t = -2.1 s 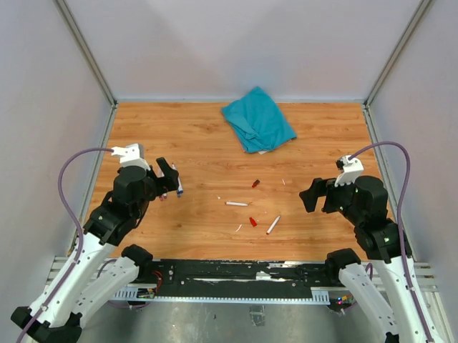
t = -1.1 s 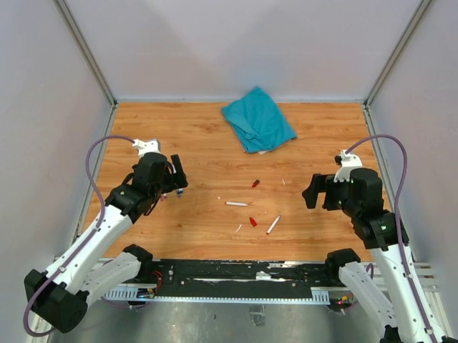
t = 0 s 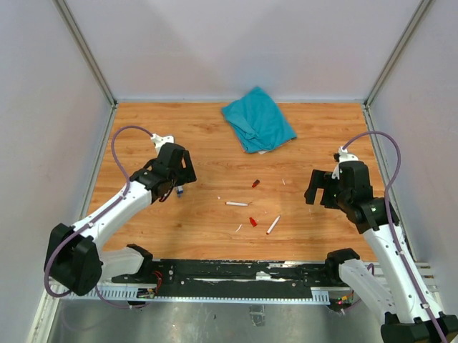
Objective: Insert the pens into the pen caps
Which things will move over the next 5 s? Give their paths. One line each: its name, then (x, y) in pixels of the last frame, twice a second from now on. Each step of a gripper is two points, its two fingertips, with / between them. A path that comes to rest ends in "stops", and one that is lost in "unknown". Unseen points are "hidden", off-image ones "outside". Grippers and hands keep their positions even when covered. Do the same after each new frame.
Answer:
white marker with blue label: (177, 179) (177, 179) (177, 179) (177, 179) (177, 179) (179, 177) (181, 176) (186, 177) (195, 176) (215, 178) (238, 188)
robot's left gripper: (171, 179)/(191, 174) (174, 178)/(185, 175) (176, 178)/(185, 175) (177, 178)/(185, 176) (176, 178)/(184, 175) (175, 178)/(183, 176) (177, 180)/(183, 178) (185, 179)/(189, 178) (193, 180)/(196, 180) (212, 180)/(215, 181) (236, 193)/(238, 194)
robot's right gripper: (307, 194)/(334, 197) (307, 193)/(334, 197) (307, 194)/(334, 197) (307, 194)/(333, 197) (306, 194)/(332, 197) (306, 194)/(332, 197) (306, 194)/(332, 197) (306, 194)/(332, 198) (304, 195)/(330, 198) (289, 195)/(310, 196) (264, 194)/(277, 196)

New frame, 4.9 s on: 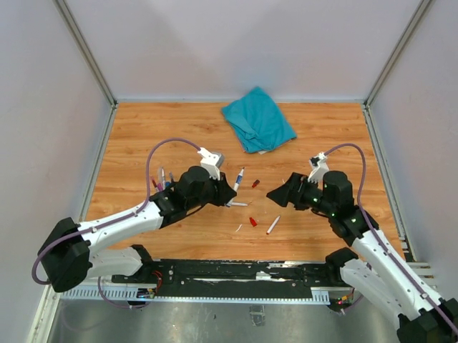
white marker with blue label: (236, 187) (245, 194) (248, 194) (249, 194) (253, 193) (267, 194) (276, 199) (273, 203) (271, 205) stops
robot's left gripper: (233, 192)/(236, 193) (244, 199)/(246, 200) (246, 199)/(248, 200) (246, 198)/(248, 199) (242, 197)/(247, 199) (202, 181)/(212, 181) (167, 181)/(173, 179) (162, 183)/(168, 181) (164, 184)/(169, 182) stops
robot's right gripper: (268, 194)/(283, 196) (251, 190)/(260, 192) (247, 191)/(252, 193) (245, 192)/(247, 193) (247, 193)/(250, 194) (268, 195)/(272, 194) (275, 199)/(279, 198) (271, 203)/(274, 203) (267, 204)/(271, 204) stops

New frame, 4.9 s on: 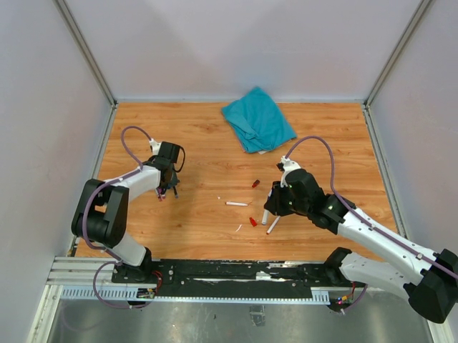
white marker with blue label: (268, 207) (268, 207) (269, 206) (272, 205) (274, 206) (275, 206) (261, 200) (248, 194) (229, 192) (217, 191) (216, 190)
robot's left gripper: (166, 184)/(170, 183) (166, 184)/(170, 182) (165, 179)/(168, 178) (198, 185)/(202, 185) (208, 202)/(212, 202) (209, 205)/(217, 205) (208, 200)/(219, 200) (212, 198)/(222, 201) (215, 204)/(224, 208) (215, 204)/(221, 207) (216, 206)/(218, 207)
robot's right gripper: (266, 205)/(269, 205) (266, 206)/(269, 205) (267, 205)/(270, 205) (270, 205)/(273, 204) (271, 206)/(274, 206) (272, 207)/(275, 206) (272, 203)/(275, 203) (246, 194)/(249, 194) (218, 193)/(220, 193) (213, 194)/(215, 194) (212, 195)/(217, 195)

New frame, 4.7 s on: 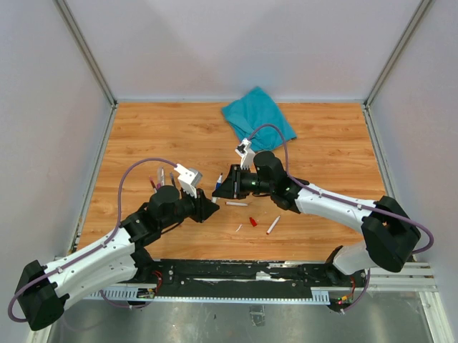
white marker with blue label: (216, 191) (215, 189) (214, 182) (203, 170) (187, 164) (175, 163) (167, 163) (162, 162) (164, 163) (166, 164) (167, 164)
robot's left gripper: (217, 205)/(219, 206) (216, 204)/(218, 205) (214, 195)/(217, 196) (204, 181)/(207, 181) (189, 181)/(192, 181) (174, 177)/(177, 177) (167, 177)/(170, 177) (167, 177)/(170, 177) (168, 177)/(172, 177) stops
robot's right gripper: (213, 195)/(215, 194) (217, 192)/(227, 189) (243, 194)/(258, 190) (252, 196)/(268, 192) (231, 199)/(247, 194) (208, 199)/(225, 199) (203, 202)/(220, 203) (204, 203)/(221, 205) (203, 205)/(219, 206) (206, 208)/(220, 208) (214, 208)/(219, 208)

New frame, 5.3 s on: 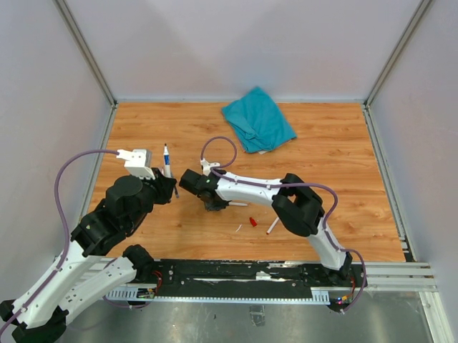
white marker with blue label: (167, 164) (169, 164) (169, 164) (169, 164) (175, 165) (186, 170) (199, 176) (212, 182) (224, 190) stops
blue pen cap: hidden hidden hidden (231, 237) hidden hidden hidden (249, 190) (246, 174) (235, 166) (234, 167)
robot's left gripper: (171, 179)/(175, 179) (172, 179)/(176, 179) (173, 179)/(176, 179) (173, 178)/(176, 179) (176, 179)/(180, 180) (188, 184)/(192, 185) (198, 185)/(201, 186) (213, 197)/(216, 197) (225, 204)/(227, 206) (228, 205)/(230, 206) (229, 204)/(231, 206)
robot's right gripper: (217, 208)/(220, 207) (230, 227)/(234, 225) (229, 237)/(235, 233) (226, 237)/(232, 233) (235, 233)/(236, 232) (233, 213)/(234, 212) (246, 200)/(247, 198) (252, 193)/(253, 192) (245, 173)/(246, 172) (233, 166)/(234, 165) (233, 164)/(234, 163)

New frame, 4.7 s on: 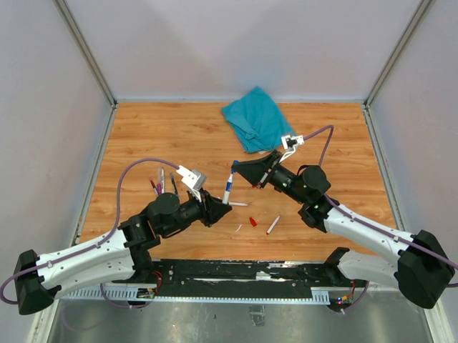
blue pen cap: (235, 166) (233, 168) (231, 172) (230, 175) (229, 173) (228, 172) (228, 172) hidden (228, 173) (229, 174) (232, 180)
robot's right gripper: (233, 165)/(234, 164) (232, 165)/(233, 164) (229, 173)/(230, 172) (228, 176)/(229, 175) (227, 189)/(232, 184) (237, 189)/(249, 181) (229, 173)/(242, 166) (222, 171)/(229, 168) (221, 169)/(226, 166) (222, 169)/(224, 168) (225, 177)/(227, 175)

